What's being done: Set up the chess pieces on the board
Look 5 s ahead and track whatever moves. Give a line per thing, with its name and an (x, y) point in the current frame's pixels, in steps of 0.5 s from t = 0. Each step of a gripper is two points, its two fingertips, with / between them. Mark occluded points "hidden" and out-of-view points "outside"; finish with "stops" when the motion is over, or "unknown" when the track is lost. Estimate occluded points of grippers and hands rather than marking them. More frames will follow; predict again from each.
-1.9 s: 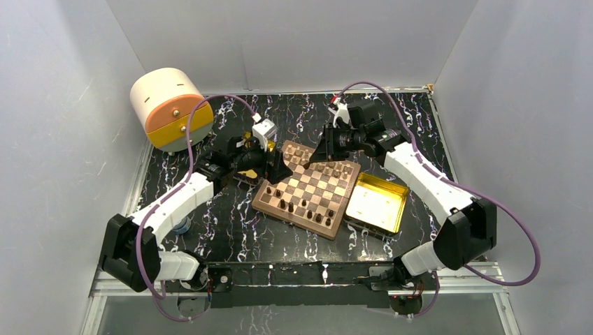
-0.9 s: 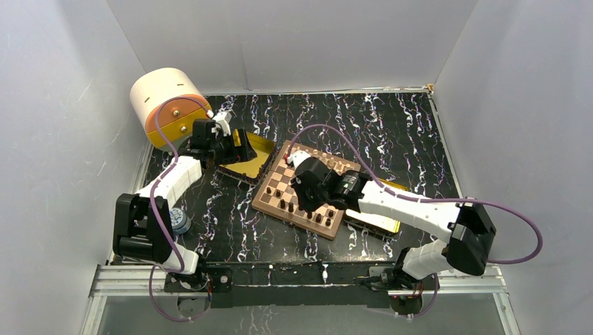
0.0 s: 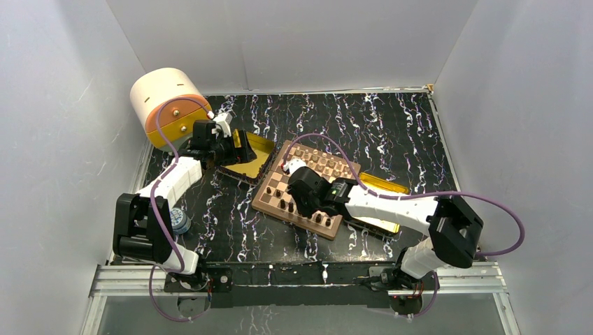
robot's left gripper: (235, 159)/(256, 156) (235, 159)/(256, 156) (235, 159)/(256, 156) (235, 159)/(256, 156) (235, 159)/(256, 156) (235, 159)/(256, 156) (234, 158)/(253, 156) (239, 163)/(256, 164) (244, 170)/(251, 171) (246, 162)/(249, 163) (248, 162)/(261, 164)
robot's right gripper: (299, 208)/(301, 206) (299, 208)/(302, 206) (299, 209)/(302, 207) (299, 209)/(302, 207) (298, 208)/(301, 207) (297, 210)/(304, 206) (291, 205)/(306, 196) (296, 189)/(313, 180) (300, 189)/(318, 180) stops

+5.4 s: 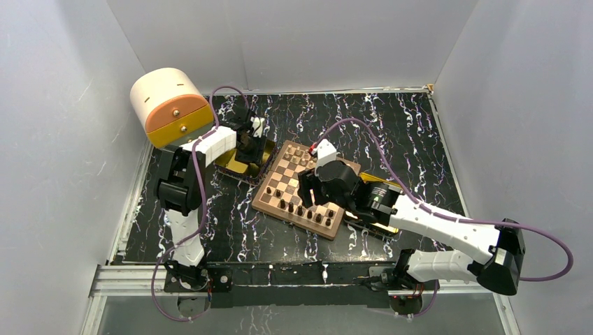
robot's left gripper: (251, 164)/(261, 166) (241, 157)/(250, 158) (234, 164)/(248, 166) (223, 152)/(248, 145) (225, 168)/(237, 157) (232, 168)/(235, 163) (231, 171)/(236, 165) (227, 172)/(231, 166) (228, 176)/(231, 172) (229, 176)/(230, 174) (220, 173)/(221, 171)
robot's right gripper: (298, 191)/(317, 182) (300, 184)/(320, 176) (306, 181)/(327, 175) stops

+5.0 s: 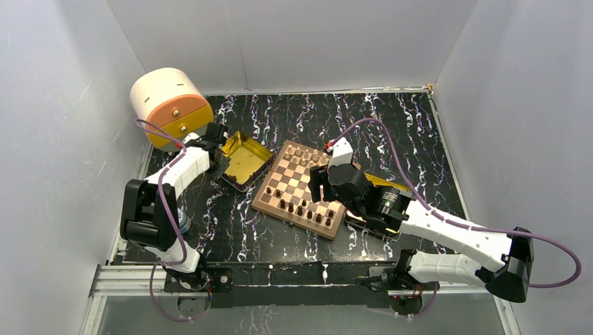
dark chess pawn: hidden (213, 167) (218, 154) (224, 150) (227, 148) (230, 147) (230, 147) (230, 147) hidden hidden hidden
dark chess pawn: hidden (217, 171) (220, 159) (225, 158) stops
robot's left gripper: (220, 173)/(221, 171) (207, 163)/(209, 162) (214, 148)/(216, 148) (220, 148)/(222, 148) (224, 146)/(226, 146) (226, 143)/(230, 144) (225, 134)/(231, 135) (230, 136)/(237, 135) (223, 148)/(229, 146) stops

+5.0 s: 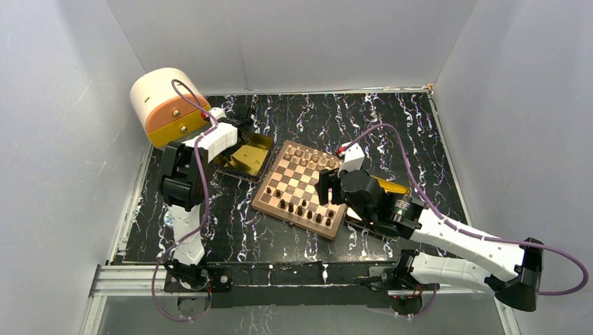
dark chess pawn: hidden hidden hidden hidden hidden (263, 150) (266, 150) (272, 147) (276, 150) (279, 160) (279, 161)
robot's left gripper: (222, 151)/(227, 148) (222, 151)/(226, 148) (224, 151)/(225, 149) (227, 147)/(228, 146) (233, 141)/(235, 140) (256, 142)/(258, 141) (268, 147)/(270, 146) (273, 146)/(274, 144) (271, 145)/(272, 143) (260, 140)/(262, 139) (241, 146)/(243, 146)
robot's right gripper: (316, 184)/(337, 178) (319, 186)/(340, 179) (320, 186)/(341, 179) (320, 186)/(341, 180) (316, 188)/(337, 182) (306, 187)/(327, 182) (287, 168)/(306, 164) (274, 167)/(289, 150) (280, 166)/(289, 148) (288, 148)/(302, 138) (279, 154)/(288, 151)

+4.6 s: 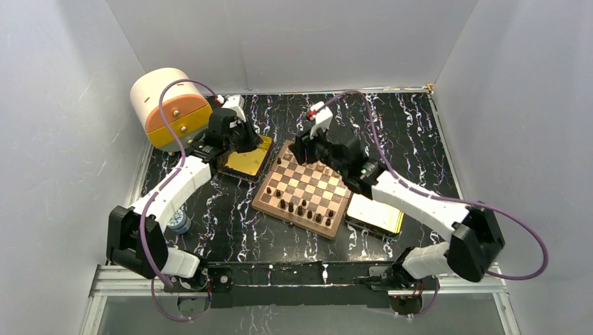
dark chess pawn: (279, 161) (279, 161) (279, 161) (279, 161) hidden hidden hidden hidden hidden (286, 196) (286, 196)
robot's left gripper: (258, 139)/(260, 139) (238, 147)/(241, 147) (232, 152)/(234, 152) stops
robot's right gripper: (289, 145)/(302, 138) (278, 156)/(287, 153) (276, 158)/(283, 156) (277, 158)/(282, 157) (276, 162)/(278, 161) (289, 172)/(292, 171) (282, 187)/(284, 185) (284, 189)/(286, 188) (284, 191)/(286, 190) stops

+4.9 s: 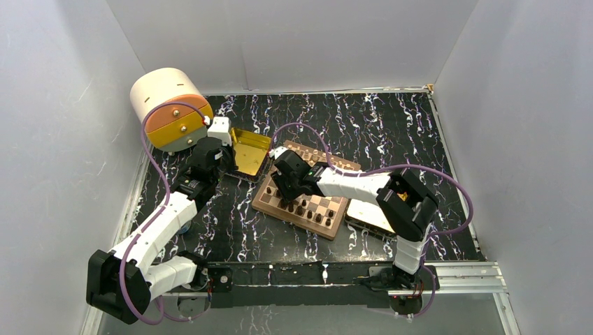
dark chess pawn: hidden hidden hidden (281, 143) (284, 147) (288, 152) (290, 155) (291, 155) (290, 155) (284, 153) hidden
robot's left gripper: (232, 151)/(235, 151) (235, 151)/(238, 151) (264, 142)/(266, 142) (281, 141)/(282, 141) (287, 149)/(287, 148) (287, 151)/(288, 151) (286, 151)/(289, 149) (288, 152)/(290, 151) (289, 153)/(290, 153) (285, 149)/(286, 150) (299, 172)/(301, 173)
robot's right gripper: (282, 196)/(290, 192) (280, 190)/(289, 185) (281, 168)/(291, 161) (286, 165)/(297, 153) (285, 159)/(292, 148) (286, 153)/(288, 150) (288, 157)/(290, 154) (288, 157)/(290, 154) (288, 158)/(290, 154) (300, 180)/(319, 158) (321, 189)/(347, 179)

